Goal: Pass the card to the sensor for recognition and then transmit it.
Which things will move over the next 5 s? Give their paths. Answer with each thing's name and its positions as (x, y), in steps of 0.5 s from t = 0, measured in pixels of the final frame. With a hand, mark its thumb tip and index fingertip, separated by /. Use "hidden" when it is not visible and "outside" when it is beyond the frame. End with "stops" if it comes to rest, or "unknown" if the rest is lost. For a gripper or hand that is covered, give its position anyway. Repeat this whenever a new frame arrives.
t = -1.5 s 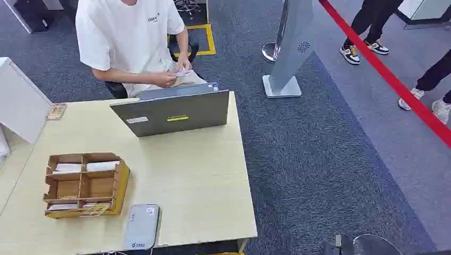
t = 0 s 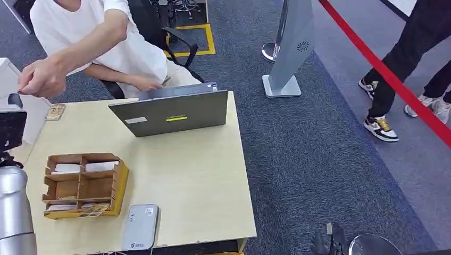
white ID card: (20, 92) (17, 86) (14, 81) (18, 83) (24, 87) (47, 105) (105, 137) hidden hidden (43, 76) (45, 90)
left robot hand: (13, 96)/(0, 90) (19, 90)/(0, 78) (24, 84)/(0, 66) (22, 79)/(3, 64) (18, 74)/(6, 64) (17, 80)/(6, 78) (33, 90)/(20, 88) (44, 98)/(29, 90) (44, 99)/(18, 74) (44, 99)/(7, 59) (47, 98)/(13, 62)
human hand on the right: (21, 92)/(18, 87) (25, 85)/(21, 81) (29, 79)/(23, 76) (26, 74)/(25, 76) (22, 69)/(26, 77) (38, 82)/(36, 86) (75, 99)/(74, 105) (104, 100)/(107, 109) (82, 90)/(85, 93) (61, 81)/(63, 78) (56, 86)/(51, 85)

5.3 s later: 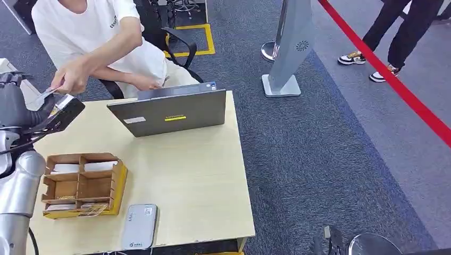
white ID card: (42, 97) (31, 85) (35, 89) (50, 103) (68, 122) (87, 154) (98, 175) (98, 183) (104, 189) (115, 196) (132, 205)
left robot hand: (50, 97)/(31, 76) (37, 86)/(30, 92) (39, 89)/(31, 95) (55, 103)/(44, 105) (73, 122)/(61, 121) (92, 154)/(81, 153) (102, 175)/(91, 175) (102, 182)/(91, 182) (108, 188)/(98, 189) (118, 196)/(109, 198) (134, 206)/(125, 207)
human hand on the right: (57, 91)/(51, 89) (45, 83)/(45, 89) (48, 84)/(48, 93) (70, 73)/(69, 82) (117, 66)/(117, 72) (146, 69)/(154, 77) (148, 71)/(159, 81) (147, 70)/(158, 81) (144, 69)/(155, 80) (142, 68)/(152, 80) (141, 70)/(151, 80)

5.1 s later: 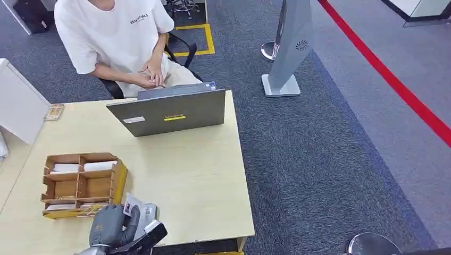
white ID card: (134, 206) (140, 213) (131, 200) (123, 187) (109, 166) (72, 118) (35, 70) (62, 84) (83, 108) (90, 121) (91, 122)
left robot hand: (136, 207)/(127, 209) (141, 212)/(133, 212) (134, 199)/(124, 197) (126, 186)/(116, 183) (113, 166)/(102, 162) (75, 118)/(64, 116) (37, 70)/(25, 70) (49, 75)/(34, 74) (65, 91)/(33, 62) (85, 127)/(51, 79) (107, 171)/(87, 123)
human hand on the right: (141, 70)/(151, 80) (141, 70)/(151, 80) (139, 65)/(146, 76) (137, 61)/(142, 71) (127, 59)/(129, 68) (84, 62)/(86, 71) (40, 66)/(42, 73) (68, 74)/(70, 86) (88, 91)/(92, 105) (105, 93)/(110, 106) (124, 79)/(130, 93)

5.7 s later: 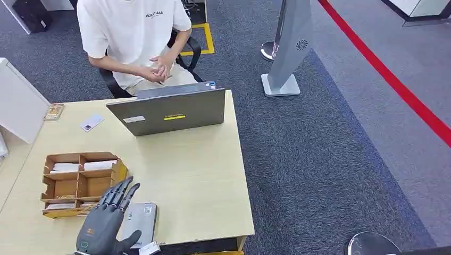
left robot hand: (138, 233)/(138, 185) (127, 233)/(119, 186) (115, 233)/(100, 188) (103, 234)/(81, 191) (89, 240)/(61, 201) (82, 231)/(51, 197) (89, 229)/(62, 195) (95, 228)/(70, 193) (97, 226)/(72, 190) stops
human hand on the left: (160, 71)/(164, 79) (155, 73)/(158, 81) (149, 75)/(152, 84) (146, 77)/(147, 86) stops
human hand on the right: (151, 60)/(157, 75) (148, 63)/(152, 77) (144, 67)/(147, 80) (142, 70)/(144, 82) (144, 72)/(146, 83) (144, 70)/(144, 82) stops

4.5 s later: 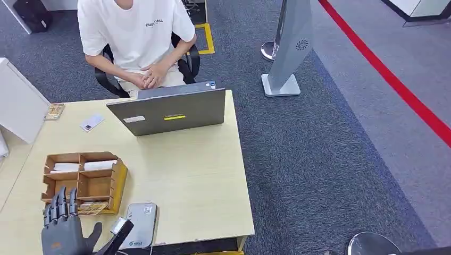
left robot hand: (99, 223)/(74, 188) (97, 223)/(73, 187) (96, 220)/(71, 185) (94, 216)/(77, 189) (93, 212)/(85, 199) (94, 209)/(89, 204) (100, 199)/(91, 195) (105, 179)/(99, 174) (108, 179)/(100, 166) (110, 189)/(97, 162) (112, 198)/(94, 159)

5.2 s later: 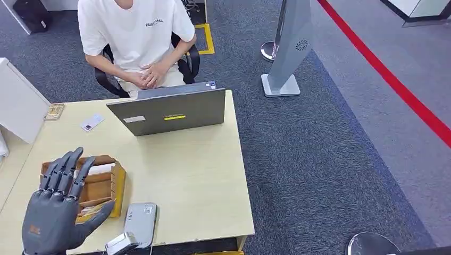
left robot hand: (113, 202)/(93, 158) (93, 213)/(67, 168) (89, 221)/(63, 177) (96, 227)/(72, 184) (102, 233)/(81, 191) (102, 228)/(78, 188) (100, 219)/(72, 183) (98, 213)/(68, 180) (97, 212)/(66, 179) stops

